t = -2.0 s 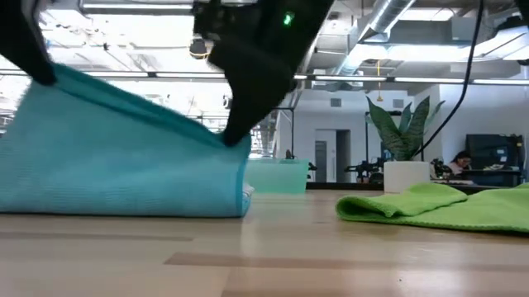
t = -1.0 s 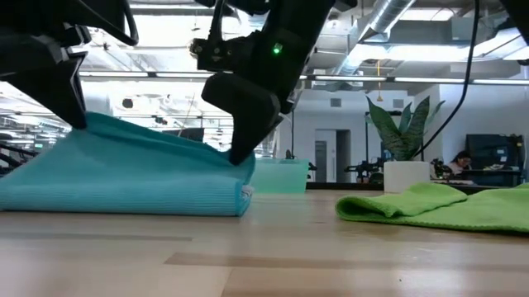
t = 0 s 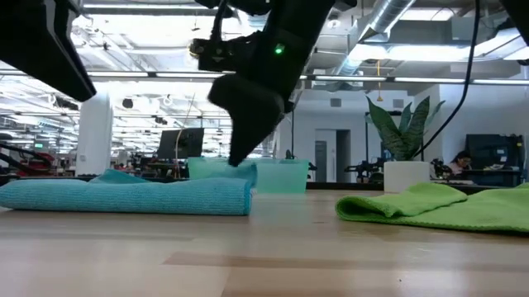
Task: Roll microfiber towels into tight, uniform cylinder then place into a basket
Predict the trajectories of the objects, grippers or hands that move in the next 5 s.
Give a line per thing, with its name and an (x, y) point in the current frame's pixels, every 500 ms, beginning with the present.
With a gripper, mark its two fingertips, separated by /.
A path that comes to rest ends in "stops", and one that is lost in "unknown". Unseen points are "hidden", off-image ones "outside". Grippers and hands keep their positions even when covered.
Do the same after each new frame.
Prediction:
blue microfiber towel: (127, 193) (127, 194) (127, 194) (127, 194) (133, 194) (164, 192) (189, 191) (190, 192) (191, 195) stops
robot's left gripper: (93, 96)/(89, 99) (117, 132)/(116, 137) (150, 162)/(150, 168) (215, 169)/(215, 169) (198, 200)/(198, 200) (224, 185)/(231, 185) (197, 158)/(202, 159) (144, 187)/(148, 190) (191, 174)/(196, 167) (200, 153)/(204, 149) (218, 186)/(223, 182)
robot's right gripper: (233, 165)/(241, 158) (302, 152)/(300, 142) (377, 149)/(373, 134) (382, 96)/(385, 90) (378, 104)/(381, 99) (373, 108)/(377, 102) (362, 103)/(368, 100) (314, 81)/(324, 84) (313, 85)/(322, 88) stops

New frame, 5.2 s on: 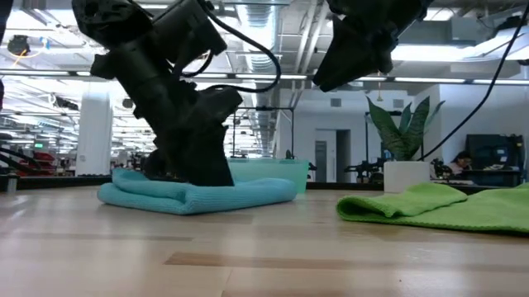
blue microfiber towel: (196, 194) (206, 194) (216, 195) (226, 196) (230, 196) (234, 196) (236, 197) (236, 200) stops
robot's left gripper: (224, 196)/(232, 192) (246, 165)/(252, 159) (180, 194)/(186, 192) (180, 191)/(186, 187) (219, 134)/(223, 126) (204, 169)/(208, 165) (201, 173)/(204, 170) (179, 207)/(181, 205) (216, 161)/(219, 148) (183, 137)/(177, 136) (156, 85)/(141, 86)
robot's right gripper: (313, 85)/(321, 91) (318, 144)/(321, 145) (293, 200)/(296, 198) (302, 181)/(303, 180) (299, 156)/(300, 155) (307, 186)/(308, 184) (308, 179)/(311, 174) (332, 137)/(329, 133) (360, 139)/(353, 132) (350, 98)/(338, 106) (341, 35)/(323, 57)

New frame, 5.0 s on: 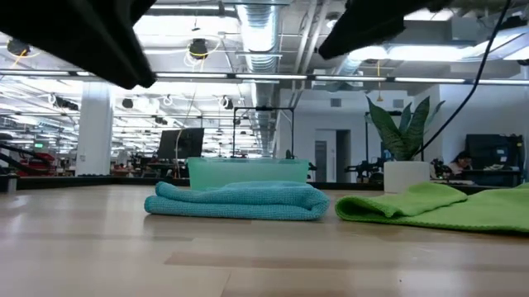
blue microfiber towel: (238, 201) (238, 201) (238, 201) (238, 201) (237, 201) (234, 199) (231, 198) (225, 192) (213, 173) (195, 144) (203, 165)
robot's left gripper: (156, 85)/(141, 86) (165, 139)/(140, 144) (181, 177)/(156, 194) (183, 195)/(161, 217) (182, 187)/(160, 210) (182, 207)/(164, 226) (162, 224)/(160, 226) (126, 207)/(125, 207) (120, 175)/(120, 175) (75, 126)/(75, 126) (115, 144)/(115, 144)
robot's right gripper: (341, 35)/(323, 57) (323, 128)/(305, 124) (318, 206)/(298, 182) (317, 218)/(303, 196) (319, 238)/(304, 212) (319, 238)/(307, 218) (315, 229)/(314, 227) (325, 210)/(324, 208) (309, 166)/(309, 165) (293, 92)/(292, 93) (300, 153)/(299, 153)

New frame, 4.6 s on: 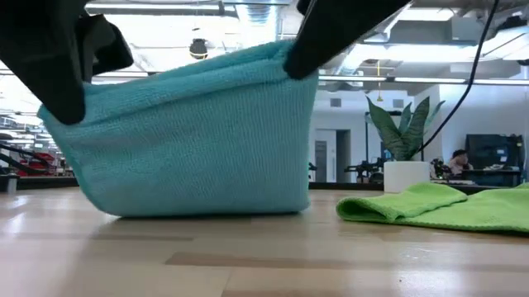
blue microfiber towel: (192, 139) (201, 163) (184, 163) (153, 196) (162, 199) (176, 198) (176, 196) (176, 198) (177, 203) (185, 197) (198, 195)
robot's left gripper: (70, 123)/(70, 123) (121, 145)/(121, 145) (19, 92)/(19, 92) (56, 193)/(56, 193) (78, 194)/(75, 194) (61, 198)/(42, 197) (154, 91)/(145, 85) (150, 180)/(145, 182) (125, 208)/(119, 210) (123, 209)/(116, 211) (150, 207)/(147, 208)
robot's right gripper: (295, 78)/(294, 79) (303, 164)/(302, 164) (346, 111)/(344, 113) (288, 195)/(288, 195) (280, 198)/(280, 198) (285, 202)/(285, 202) (283, 201)/(283, 201) (284, 202)/(284, 202) (294, 186)/(293, 187) (350, 102)/(329, 102) (318, 137)/(290, 126)

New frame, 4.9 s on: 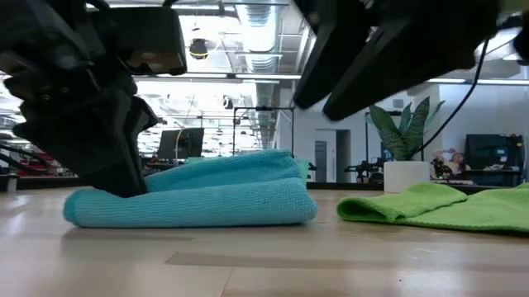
blue microfiber towel: (196, 195) (206, 194) (204, 199) (203, 203) (198, 202) (196, 201) (195, 199) (202, 194) (210, 187) (222, 169) (221, 150)
robot's left gripper: (145, 207)/(141, 209) (157, 208)/(154, 209) (158, 207)/(152, 210) (147, 212)/(138, 216) (132, 203)/(115, 208) (134, 125)/(105, 132) (147, 189)/(122, 209) (142, 210)/(118, 231) (119, 227)/(117, 229) (77, 144)/(75, 144) (30, 96)/(26, 94)
robot's right gripper: (326, 122)/(295, 110) (321, 208)/(285, 183) (297, 234)/(272, 206) (305, 244)/(288, 229) (292, 235)/(290, 234) (288, 234)/(286, 233) (284, 233)/(282, 231) (285, 233)/(283, 232) (286, 224)/(283, 223) (358, 181)/(351, 185) (479, 90)/(457, 107)

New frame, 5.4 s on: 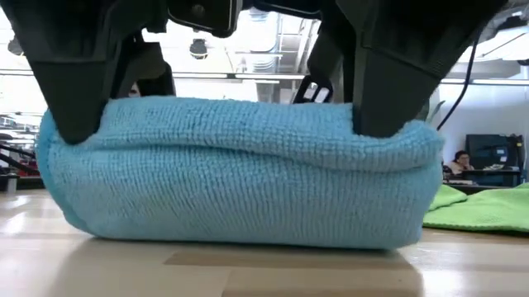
blue microfiber towel: (237, 173) (225, 169) (220, 174) (230, 181) (243, 177) (239, 180) (230, 181) (221, 183) (217, 184) (217, 181) (205, 169)
robot's left gripper: (31, 152)/(28, 151) outside (1, 170)/outside (68, 154)/(66, 153) (109, 149)/(108, 149) (127, 159)/(126, 158) (146, 161)/(146, 160) (150, 163)/(150, 163) (139, 166)/(139, 166) (136, 162)/(135, 162) (114, 131)/(112, 129)
robot's right gripper: (513, 154)/(491, 165) outside (462, 175)/(453, 181) (417, 174)/(411, 179) (382, 178)/(378, 181) (343, 190)/(341, 193) (357, 190)/(356, 193) (351, 180)/(345, 192) (457, 151)/(420, 179) (421, 60)/(367, 66) (363, 167)/(328, 153)

